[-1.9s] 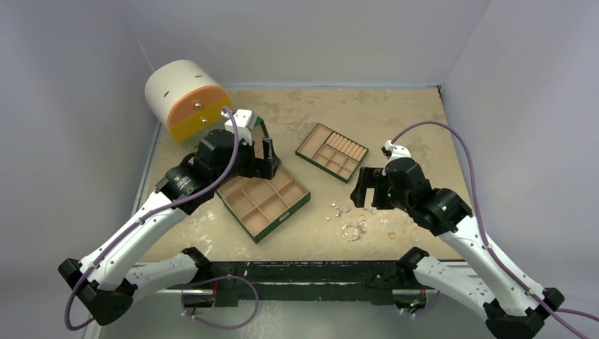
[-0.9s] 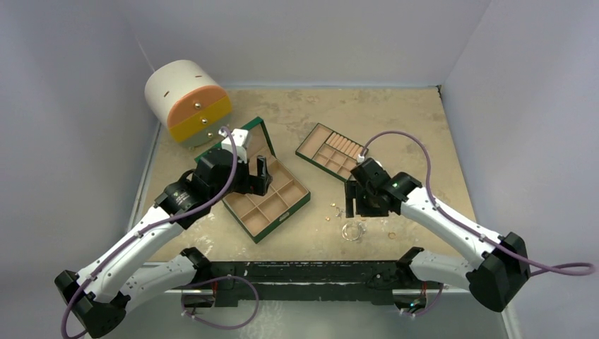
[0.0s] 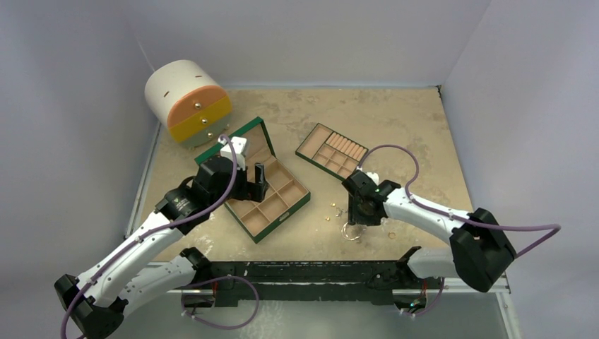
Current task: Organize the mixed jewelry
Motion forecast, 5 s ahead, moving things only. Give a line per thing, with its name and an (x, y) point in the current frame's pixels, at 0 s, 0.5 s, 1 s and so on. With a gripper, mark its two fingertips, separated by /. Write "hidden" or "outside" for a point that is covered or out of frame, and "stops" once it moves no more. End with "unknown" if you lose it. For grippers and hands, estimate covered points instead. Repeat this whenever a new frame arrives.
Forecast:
silver bangle: (352, 231) (351, 229) (349, 226) (330, 204) (312, 193) (300, 194) (289, 194) (290, 193) (292, 192) (295, 191) (297, 190)
robot's left gripper: (240, 178)/(268, 185) (240, 179)/(267, 186) (240, 179)/(267, 186) (238, 178)/(266, 184) (214, 171)/(244, 172) (201, 171)/(233, 168) stops
robot's right gripper: (353, 223)/(366, 223) (354, 224)/(361, 224) (356, 225)/(359, 225) (342, 203)/(345, 203) (308, 186)/(311, 185) (296, 186)/(299, 186) (297, 188)/(299, 187) (298, 187)/(300, 186) (302, 185)/(305, 185) (301, 184)/(308, 183) (300, 180)/(307, 179)

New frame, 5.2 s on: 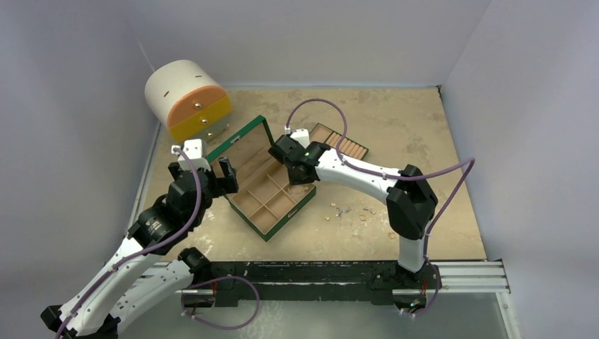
robot's right gripper: (298, 179)/(304, 178) (295, 188)/(295, 188) (296, 196)/(296, 196) (299, 187)/(299, 187) (316, 181)/(322, 181) (333, 214)/(341, 212) (342, 191)/(350, 192) (338, 163)/(346, 165) (334, 156)/(340, 158) (325, 144)/(331, 147) (321, 146)/(326, 149)

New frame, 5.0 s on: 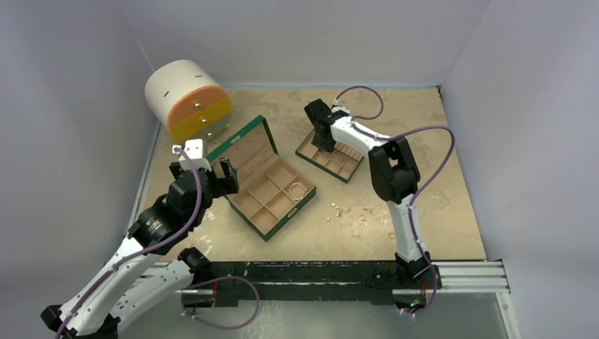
divided tray with ring rolls: (331, 152) (332, 153) (336, 147) (331, 140) (304, 153) (279, 173) (272, 181) (271, 185) (270, 188) (270, 191) (270, 194)
robot's left gripper: (203, 172)/(235, 169) (202, 172)/(234, 169) (202, 172)/(234, 169) (200, 172)/(231, 168) (186, 173)/(216, 166) (175, 175)/(205, 165) stops
robot's right gripper: (321, 146)/(326, 149) (324, 148)/(324, 148) (327, 143)/(327, 143) (331, 138)/(331, 138) (292, 158)/(292, 158) (276, 177)/(276, 177) (271, 189)/(271, 189) (269, 194)/(269, 194) (267, 197)/(267, 197) (267, 201)/(267, 201) (265, 204)/(265, 204)

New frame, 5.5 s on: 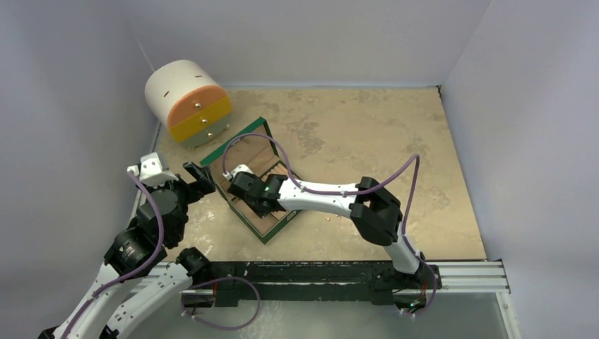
green jewelry box: (259, 180) (259, 180) (259, 180) (259, 180) (259, 180) (259, 180) (261, 179) (273, 172) (284, 165) (285, 161) (282, 159)
divided tray with ring rolls: (271, 198) (271, 198) (271, 198) (271, 198) (271, 198) (271, 198) (273, 197) (281, 191) (289, 186) (288, 182) (286, 179)
robot's right gripper: (264, 208)/(264, 208) (261, 212)/(266, 207) (270, 182)/(278, 177) (299, 172)/(309, 167) (297, 176)/(306, 171) (297, 179)/(305, 176) (300, 180)/(300, 180) (312, 180)/(312, 180) (322, 185)/(322, 185) (321, 184)/(321, 184) (319, 180)/(319, 180)

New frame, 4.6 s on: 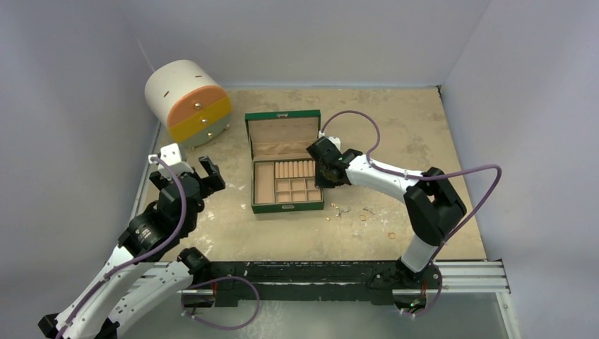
robot's right gripper: (321, 184)/(321, 184) (318, 179)/(318, 179) (313, 172)/(318, 172) (323, 168)/(329, 167) (332, 190)/(337, 189) (329, 194)/(333, 193) (327, 199)/(331, 198) (328, 199)/(331, 198) (330, 203)/(332, 203) (333, 203)/(333, 203) (322, 182)/(322, 182)

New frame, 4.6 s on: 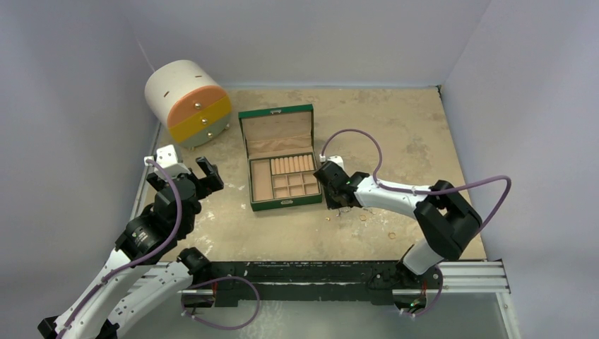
robot's right gripper: (333, 203)/(333, 203) (320, 179)/(320, 179) (312, 177)/(312, 177) (309, 176)/(309, 176) (310, 175)/(312, 175) (314, 176)/(317, 175) (328, 192)/(332, 192) (325, 209)/(331, 208) (326, 214)/(332, 213) (327, 217)/(331, 216) (329, 217)/(329, 217)

